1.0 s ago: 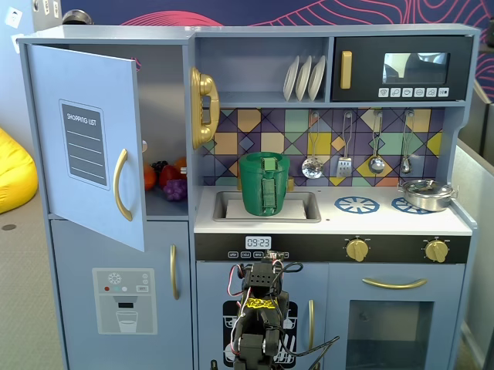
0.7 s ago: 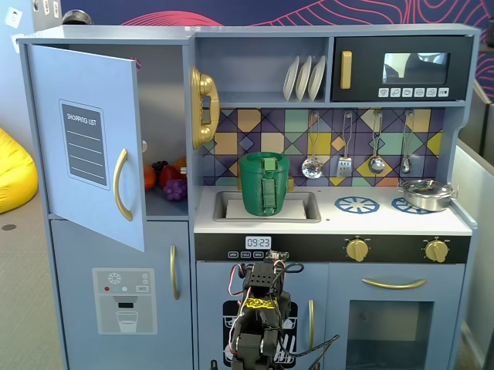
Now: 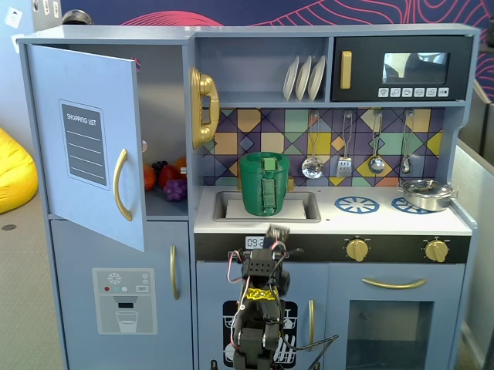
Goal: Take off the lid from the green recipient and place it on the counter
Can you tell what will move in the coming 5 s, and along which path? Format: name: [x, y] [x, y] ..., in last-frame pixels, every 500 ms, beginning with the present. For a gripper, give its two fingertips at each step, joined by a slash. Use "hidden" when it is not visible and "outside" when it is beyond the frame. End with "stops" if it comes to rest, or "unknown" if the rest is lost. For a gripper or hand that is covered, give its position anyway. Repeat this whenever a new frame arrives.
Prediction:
green round lid: [264, 161] [264, 161] [264, 161] [264, 161] [264, 161] [264, 161] [265, 160] [265, 160] [270, 157] [286, 148] [334, 150]
black robot gripper: [269, 281]/[275, 282] [256, 220]/[274, 220] [238, 176]/[278, 174] [243, 169]/[283, 170] [248, 163]/[288, 166] [252, 162]/[284, 163] [256, 161]/[278, 161] [263, 160]/[276, 160] [265, 157]/[279, 157] [276, 148]/[290, 150] [318, 150]/[331, 152]

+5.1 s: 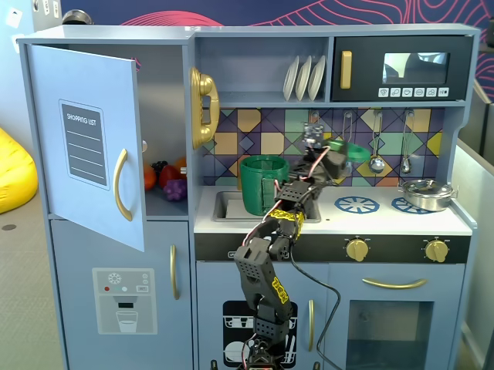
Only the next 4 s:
green round lid: [345, 151] [371, 168] [375, 189] [370, 203] stops
black robot gripper: [328, 150]/[341, 153] [353, 164]/[367, 167] [359, 183]/[374, 185] [354, 197]/[370, 200] [350, 201]/[367, 205] [338, 196]/[359, 203] [317, 201]/[334, 207] [295, 237]/[305, 241] [277, 275]/[284, 278]

